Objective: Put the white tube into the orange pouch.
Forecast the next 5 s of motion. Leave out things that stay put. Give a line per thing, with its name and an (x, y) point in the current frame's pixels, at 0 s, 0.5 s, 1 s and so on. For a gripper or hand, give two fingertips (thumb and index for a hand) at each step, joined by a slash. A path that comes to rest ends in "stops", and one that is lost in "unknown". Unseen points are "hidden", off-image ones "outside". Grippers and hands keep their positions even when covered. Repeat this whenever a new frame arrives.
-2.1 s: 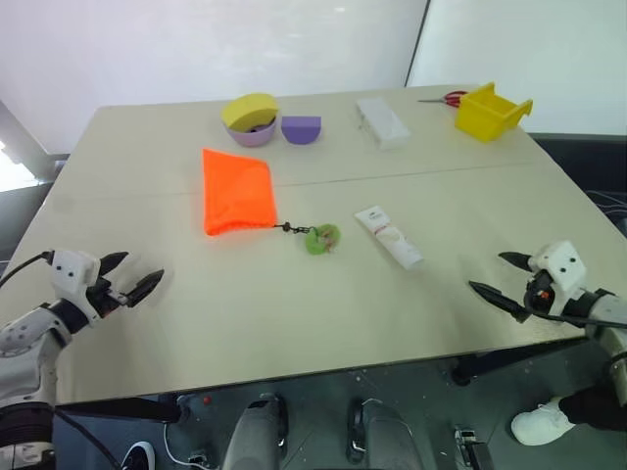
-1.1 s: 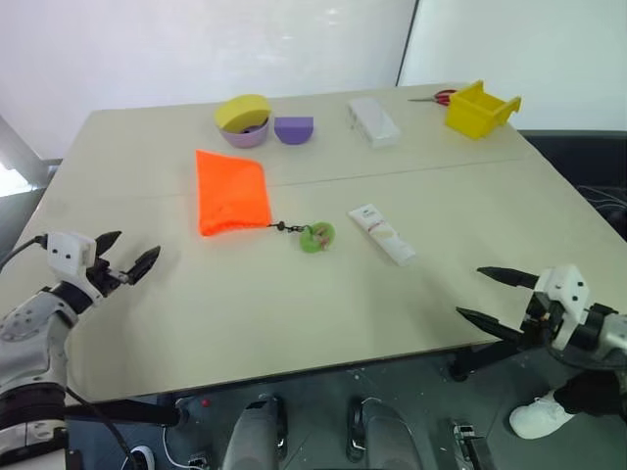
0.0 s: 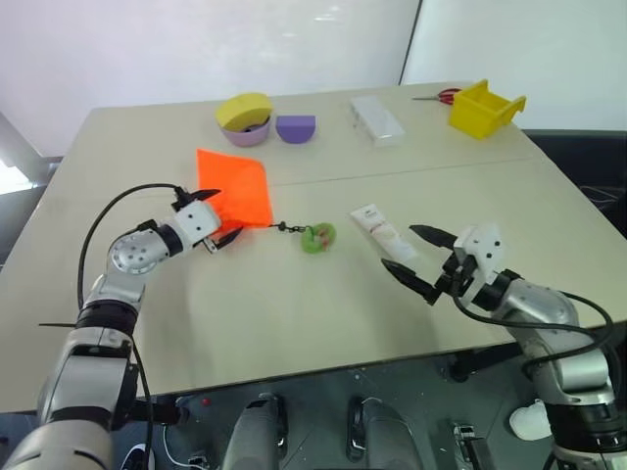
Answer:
orange drawstring pouch: (233, 194) (233, 195) (234, 197) (238, 204) (252, 228) (252, 237) (256, 239) (254, 239) (253, 237) (255, 234) (249, 233)
white tube: (384, 235) (383, 235) (383, 235) (382, 235) (383, 235) (384, 235) (382, 235) (379, 234) (358, 244) (294, 277) (272, 253)
green fuzzy ring: (318, 238) (316, 238) (315, 237) (312, 237) (302, 239) stops
left gripper: (221, 190)/(244, 227) (228, 195)/(246, 222) (237, 201)/(246, 217) (247, 204)/(250, 211) (257, 205)/(261, 212) (251, 232)/(254, 240) (265, 232)/(268, 240) (261, 233)/(264, 241) (260, 231)/(263, 239) (260, 227)/(265, 234) (263, 234)/(269, 241)
right gripper: (409, 226)/(380, 258) (410, 226)/(382, 258) (410, 225)/(382, 258) (410, 224)/(382, 258) (410, 223)/(382, 257) (409, 228)/(382, 257) (408, 230)/(381, 247) (402, 243)/(379, 263) (390, 256)/(367, 273) (326, 280)/(310, 306) (297, 253)/(281, 275)

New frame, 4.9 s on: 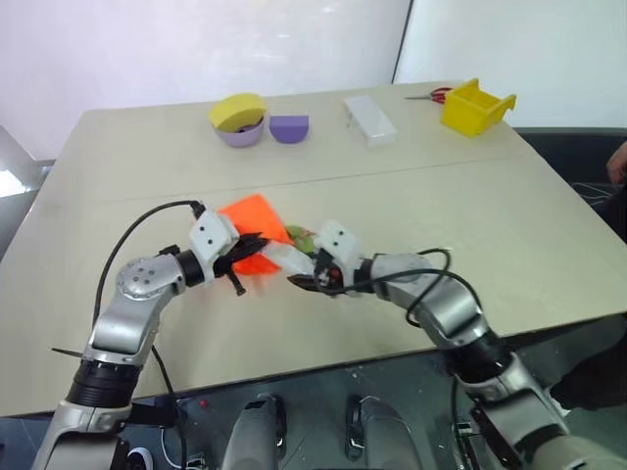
orange drawstring pouch: (252, 234) (239, 231) (234, 230) (233, 234) (233, 236) (234, 238) (234, 239) (233, 238) (232, 236) (227, 237) (227, 238)
white tube: (277, 255) (251, 245) (247, 240) (247, 241) (250, 241) (253, 242) (252, 243) hidden hidden hidden hidden
green fuzzy ring: (299, 241) hidden hidden hidden hidden (290, 241) stops
left gripper: (263, 233)/(269, 240) (266, 239)/(269, 247) (263, 246)/(266, 253) (260, 251)/(264, 257) (257, 253)/(264, 257) (256, 262)/(263, 264) (252, 266)/(259, 269) (251, 261)/(259, 265) (251, 257)/(258, 262) (248, 264)/(256, 266) (246, 265)/(253, 267)
right gripper: (305, 256)/(287, 278) (269, 243)/(259, 262) (256, 242)/(247, 260) (257, 244)/(243, 270) (271, 243)/(251, 277) (295, 252)/(275, 294) (284, 263)/(271, 301) (274, 259)/(265, 283) (264, 255)/(259, 266) (265, 255)/(262, 260) (293, 233)/(278, 276)
human hand: (620, 176)/(614, 184) outside (617, 177)/(607, 186) (614, 169)/(603, 177) outside (619, 178)/(611, 187) (618, 176)/(610, 185) (619, 178)/(610, 186) (619, 179)/(611, 188) (625, 191)/(624, 198) (615, 174)/(605, 181)

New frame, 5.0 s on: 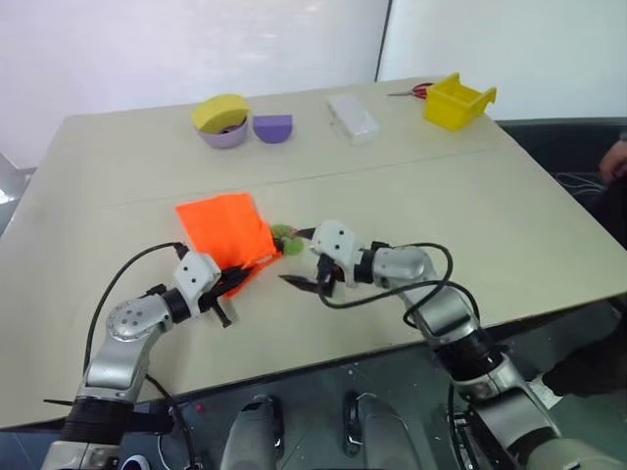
green fuzzy ring: (286, 240) (285, 240) (287, 240) (290, 238) (327, 211) (315, 203) (306, 202) stops
left gripper: (246, 265)/(253, 267) (246, 268)/(253, 271) (248, 269)/(255, 272) (249, 268)/(257, 271) (252, 262)/(262, 272) (240, 222)/(265, 252) (279, 222)/(299, 252) (281, 225)/(302, 255) (274, 223)/(306, 250) (283, 228)/(306, 245) (294, 235)/(298, 239)
right gripper: (293, 233)/(278, 276) (316, 204)/(290, 226) (302, 215)/(286, 235) (293, 231)/(291, 238) (329, 205)/(327, 209) (319, 196)/(317, 200) (310, 195)/(308, 199) stops
human hand: (615, 174)/(605, 181) (618, 179)/(611, 189) (622, 185)/(617, 193) (614, 171)/(604, 179) (624, 186)/(619, 194) (617, 166)/(609, 170) (548, 95)/(537, 102) (548, 90)/(537, 97) (557, 89)/(545, 94) outside outside

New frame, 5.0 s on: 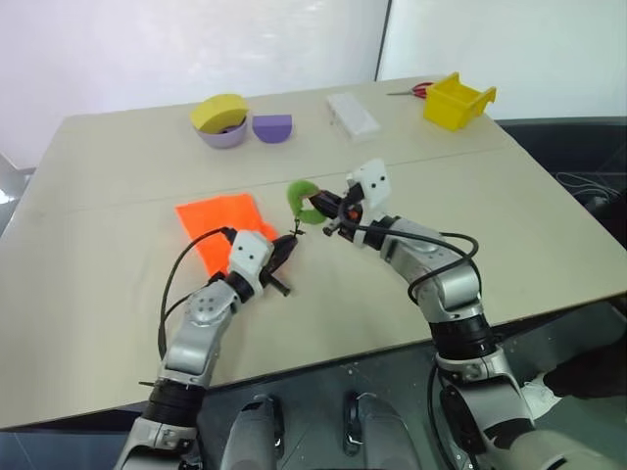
green fuzzy ring: (306, 202) (305, 200) (304, 199) (307, 197) (303, 193) (303, 193) (307, 194) (309, 202) (344, 255) (334, 259) (333, 248)
left gripper: (294, 235)/(298, 239) (279, 234)/(283, 239) (274, 229)/(287, 254) (273, 229)/(309, 253) (280, 224)/(316, 245) (292, 232)/(315, 247) (294, 229)/(299, 232) (287, 249)/(291, 253) (292, 256)/(295, 260) (298, 255)/(305, 287) (295, 240)/(308, 276)
right gripper: (311, 195)/(309, 199) (309, 193)/(307, 197) (308, 192)/(306, 196) (311, 189)/(309, 193) (307, 185)/(305, 189) (307, 185)/(305, 189) (311, 186)/(309, 190) (312, 194)/(311, 198) (349, 248)/(347, 253) (337, 253)/(335, 257) (337, 242)/(335, 246)
human hand: outside (582, 186)/(575, 195) (567, 179)/(561, 187) (569, 175)/(561, 182) (570, 173)/(562, 180) (563, 170)/(556, 179) (567, 169)/(560, 177) (562, 171)/(557, 180) (575, 180)/(569, 187) (573, 178)/(567, 185) (565, 174)/(558, 182)

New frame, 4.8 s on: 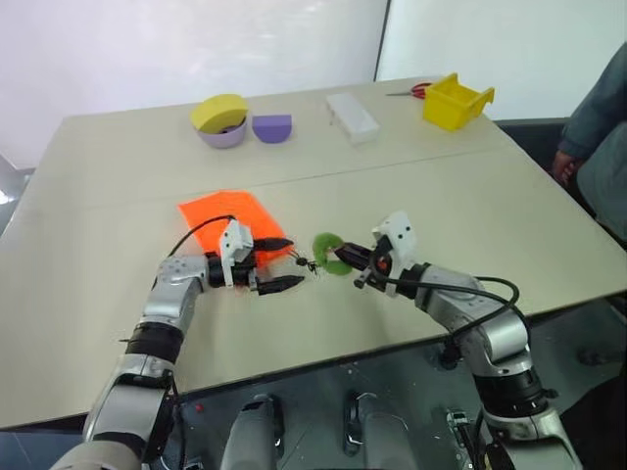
green fuzzy ring: (332, 254) (334, 240) (334, 232) (334, 232) (333, 231) (330, 227) (327, 222) (328, 222) (329, 222) (372, 199) (385, 199)
left gripper: (294, 242)/(305, 278) (296, 237)/(314, 274) (300, 239)/(319, 269) (298, 244)/(308, 262) (288, 239)/(305, 260) (295, 232)/(314, 259) (301, 224)/(324, 258) (310, 238)/(313, 244) (299, 245)/(302, 251) (300, 235)/(302, 243) (284, 239)/(286, 247)
right gripper: (336, 248)/(334, 252) (338, 234)/(336, 238) (338, 226)/(336, 230) (338, 226)/(336, 230) (337, 225)/(335, 229) (335, 220)/(333, 225) (332, 215)/(330, 220) (333, 216)/(331, 220) (334, 215)/(332, 220) (379, 192)/(377, 196) (391, 193)/(389, 198)

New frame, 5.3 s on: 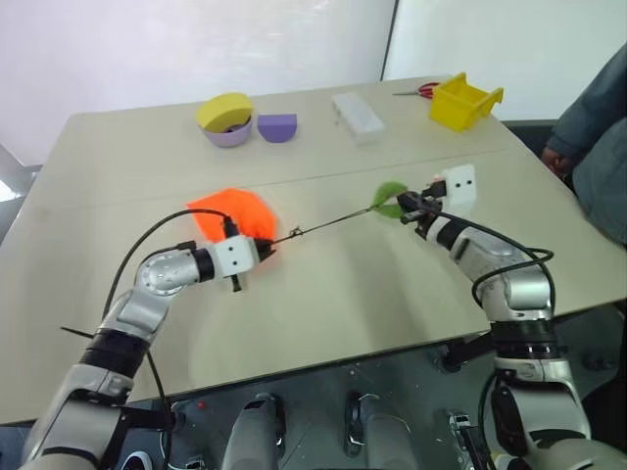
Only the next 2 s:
green fuzzy ring: (392, 200) (393, 200) (387, 208) (374, 229) (365, 245)
left gripper: (274, 241)/(276, 250) (265, 245)/(267, 253) (248, 246)/(255, 258) (214, 246)/(232, 265) (172, 267)/(201, 287)
right gripper: (399, 194)/(397, 199) (400, 194)/(398, 199) (403, 206)/(397, 217) (412, 236)/(396, 259) (424, 274)/(403, 308)
human hand: (559, 168)/(553, 175) (561, 170)/(555, 177) (566, 174)/(560, 182) (576, 183)/(570, 191) (591, 195)/(584, 204)

